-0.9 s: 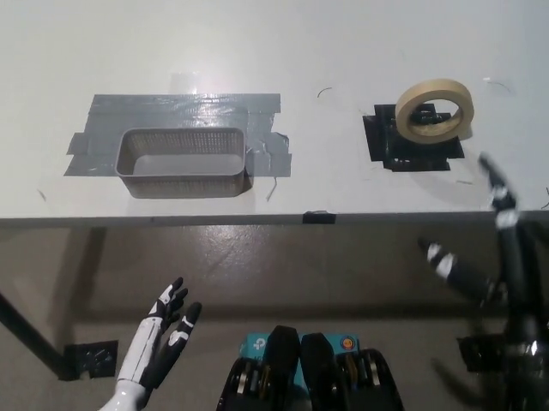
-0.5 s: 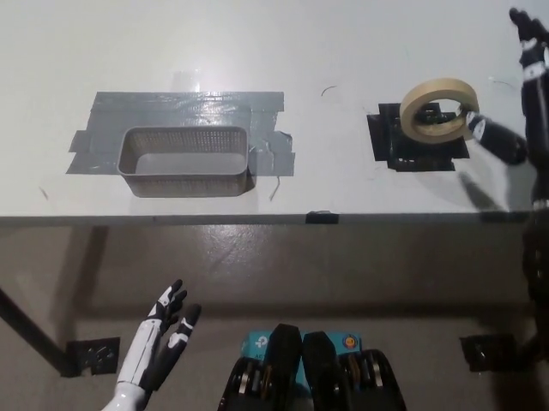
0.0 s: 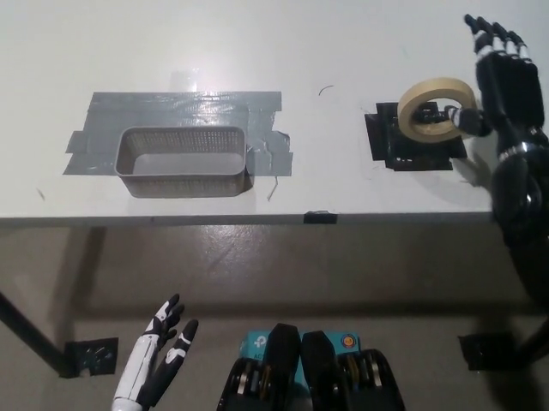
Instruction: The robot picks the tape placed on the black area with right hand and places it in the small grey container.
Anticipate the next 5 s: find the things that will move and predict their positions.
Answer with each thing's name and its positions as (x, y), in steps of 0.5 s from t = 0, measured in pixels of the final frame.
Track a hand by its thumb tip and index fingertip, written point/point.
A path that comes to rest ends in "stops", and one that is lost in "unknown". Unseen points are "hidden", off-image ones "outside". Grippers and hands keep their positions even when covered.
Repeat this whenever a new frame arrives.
beige masking tape roll: (437, 110) (437, 110) (440, 107) (434, 107) (399, 32) (290, 30) (221, 77) (201, 118) (200, 141) (202, 146) (202, 146)
left robot hand: (195, 321)/(177, 296) (196, 319)/(177, 291) (196, 316)/(177, 289) (197, 315)/(177, 288) (199, 304)/(178, 276) (209, 295)/(188, 265) (230, 296)/(208, 259) (240, 296)/(219, 256) (244, 297)/(226, 256) (245, 296)/(229, 252) (241, 295)/(224, 253)
right robot hand: (446, 111)/(468, 17) (426, 111)/(444, 15) (454, 94)/(451, 26) (441, 97)/(449, 70) (409, 20)/(419, 12) (297, 13)/(304, 0) (221, 63)/(210, 23) (199, 106)/(184, 53) (204, 144)/(195, 73) (224, 150)/(217, 63) (271, 166)/(280, 75)

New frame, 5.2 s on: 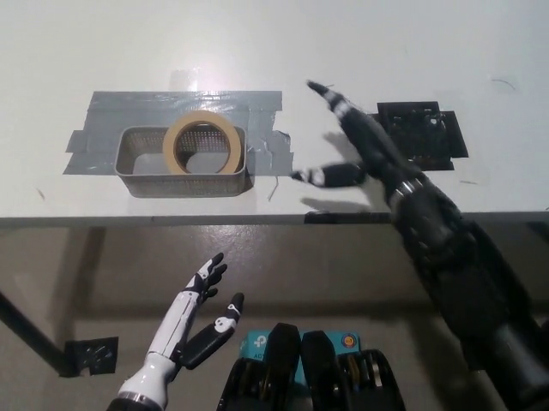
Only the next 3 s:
left robot hand: (239, 295)/(221, 254) (225, 295)/(206, 265) (208, 300)/(189, 272) (200, 306)/(181, 278) (201, 312)/(180, 279) (194, 310)/(179, 279) (183, 302)/(179, 279)
right robot hand: (293, 176)/(310, 83) (369, 276)/(407, 198) (387, 330)/(422, 259) (378, 339)/(409, 266) (373, 342)/(403, 268) (370, 346)/(400, 267) (369, 350)/(398, 267)

